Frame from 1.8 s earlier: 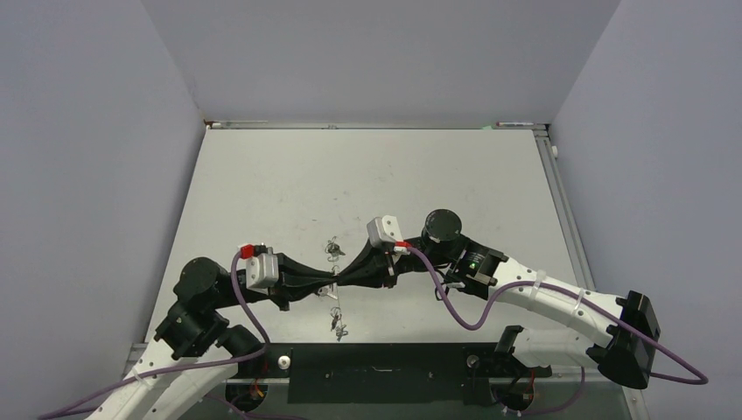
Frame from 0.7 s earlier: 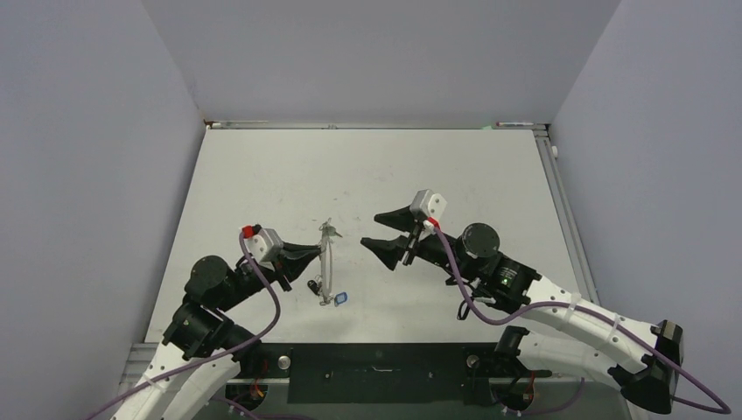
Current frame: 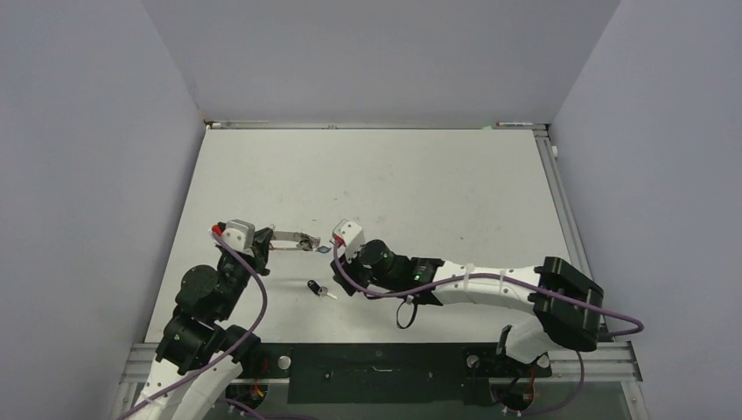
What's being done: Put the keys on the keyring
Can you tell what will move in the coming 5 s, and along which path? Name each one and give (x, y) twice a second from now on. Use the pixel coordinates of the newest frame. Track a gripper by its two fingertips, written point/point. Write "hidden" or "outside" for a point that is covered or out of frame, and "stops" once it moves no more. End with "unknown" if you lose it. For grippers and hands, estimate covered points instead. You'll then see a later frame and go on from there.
large metal keyring with blue tag: (292, 241) (277, 245) (267, 247) (269, 243) (270, 246) (273, 244) (284, 243) (305, 252) (320, 259) stops
key with black tag: (319, 289) hidden hidden hidden hidden hidden (361, 269) (367, 271) (368, 277) (364, 281) (362, 278)
robot's left gripper: (269, 228)/(271, 229) (253, 227)/(255, 227) (244, 228)/(247, 228) (244, 228)/(247, 228) (245, 228)/(247, 228) (251, 228)/(253, 228) (276, 229)/(278, 230) (301, 237)/(302, 238) (315, 245)/(317, 246) (321, 250)/(322, 252) (320, 252)/(321, 253)
robot's right gripper: (335, 277)/(346, 265) (306, 292)/(322, 285) (311, 293)/(323, 289) (315, 291)/(321, 290) (317, 289)/(320, 288) (344, 274)/(346, 272) (360, 264)/(363, 262) (372, 262)/(375, 258) (368, 272)/(370, 268) (361, 276)/(362, 272) (358, 276)/(359, 272)

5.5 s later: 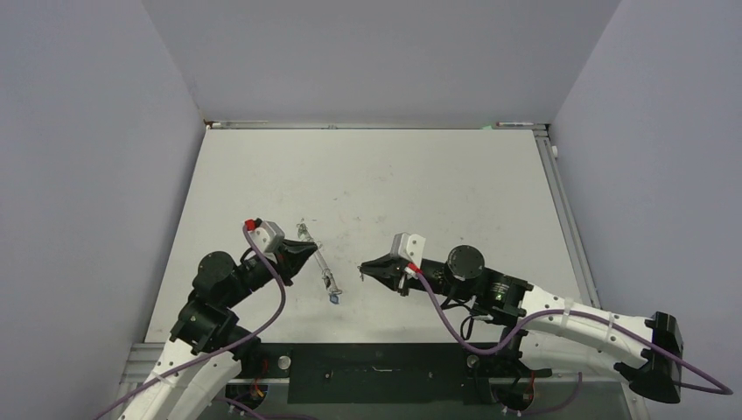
key with black tag: (362, 273) (353, 270) (348, 266) (345, 261) (341, 258) (332, 260) stops
robot's right gripper: (360, 268)/(361, 264) (352, 266)/(353, 262) (341, 255)/(341, 251) (338, 257)/(339, 253) (340, 253)/(340, 249) (330, 252)/(330, 249) stops

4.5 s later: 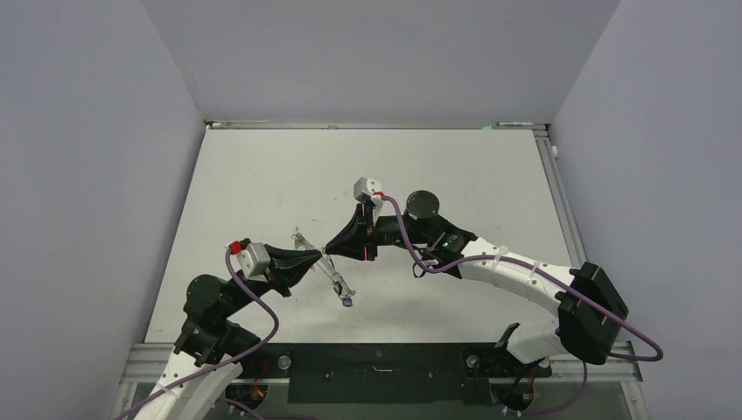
robot's right gripper: (326, 249)/(326, 246) (326, 249)/(326, 246) (326, 250)/(326, 247) (328, 249)/(329, 246) (329, 252)/(330, 242) (331, 255)/(332, 238) (330, 259)/(329, 244) (324, 260)/(323, 250) stops

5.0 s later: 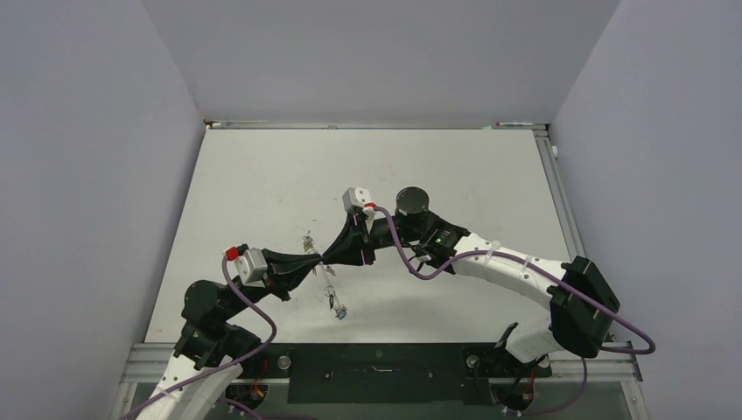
large metal keyring with blue tag: (323, 274) (329, 277) (341, 284) (352, 293) (356, 295) (354, 295) (353, 293) (351, 290) (348, 286) (344, 284) (340, 283)
key with black tag: (328, 268) (332, 270) (346, 274) (355, 278) (358, 284) (357, 285) (357, 285) (357, 285) (356, 282) (351, 280) (347, 280)
robot's left gripper: (320, 255)/(321, 257) (314, 245)/(325, 266) (318, 249)/(327, 273) (336, 259)/(339, 279) (343, 267)/(344, 278) (346, 269)/(347, 279) (348, 271)/(348, 278) (349, 274)/(349, 277) (348, 271)/(348, 274) (342, 268)/(343, 270) (336, 267)/(337, 270)
robot's right gripper: (323, 261)/(322, 257) (329, 256)/(329, 253) (341, 264)/(341, 260) (352, 272)/(351, 268) (353, 276)/(353, 272) (351, 277)/(350, 273) (350, 278)/(350, 274) (350, 279)/(350, 275) (355, 276)/(355, 249) (347, 274)/(348, 255) (340, 274)/(339, 259)

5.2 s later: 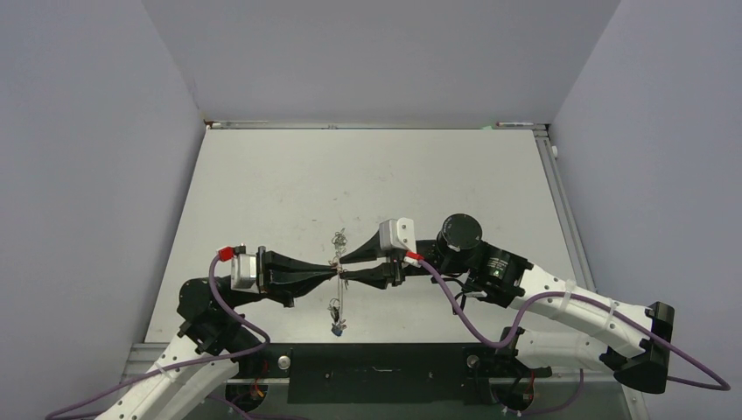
large metal keyring with blue tag: (339, 282) (338, 282) (338, 282) (342, 284) (343, 274) (359, 291) (358, 306) (358, 302) (357, 303) (355, 305) (351, 307)
key with black tag: (344, 280) (344, 279) (343, 278) (347, 278) (353, 265) (370, 280) (370, 296) (367, 295) (365, 295) stops
robot's left gripper: (336, 267)/(336, 270) (334, 266)/(335, 269) (334, 265)/(334, 268) (330, 254)/(337, 281) (333, 256)/(338, 279) (333, 257)/(337, 271) (344, 269)/(345, 282) (350, 278)/(350, 290) (352, 281)/(352, 292) stops
robot's right gripper: (340, 274)/(339, 260) (339, 273)/(338, 260) (337, 270)/(336, 265) (341, 273)/(341, 268) (348, 260)/(348, 256) (367, 274)/(368, 271) (364, 294)/(364, 290) (362, 292)/(362, 288) (360, 290)/(359, 285) stops

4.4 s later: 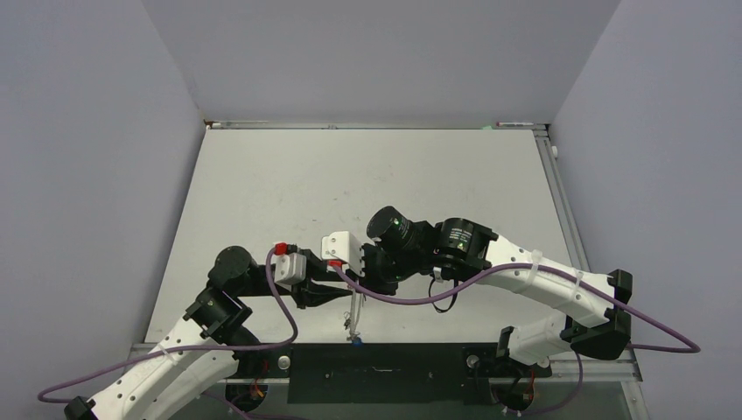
large metal keyring with blue tag: (356, 305) (352, 306) (349, 307) (349, 302) (340, 292) (337, 288) (333, 286) stops
key with black tag: (363, 296) (361, 296) (359, 297) (356, 294) (347, 287) (341, 284) stops
robot's left gripper: (353, 279)/(353, 290) (354, 283)/(354, 289) (354, 283)/(354, 290) (349, 283)/(349, 286) (338, 273)/(339, 276) (335, 270)/(335, 272) (330, 265)/(330, 267) stops
robot's right gripper: (357, 290)/(357, 286) (356, 290)/(356, 286) (355, 292)/(355, 288) (351, 290)/(351, 282) (352, 280)/(355, 253) (343, 282)/(345, 261) (337, 278)/(337, 259) (331, 276)/(331, 260) (328, 273)/(328, 266) stops

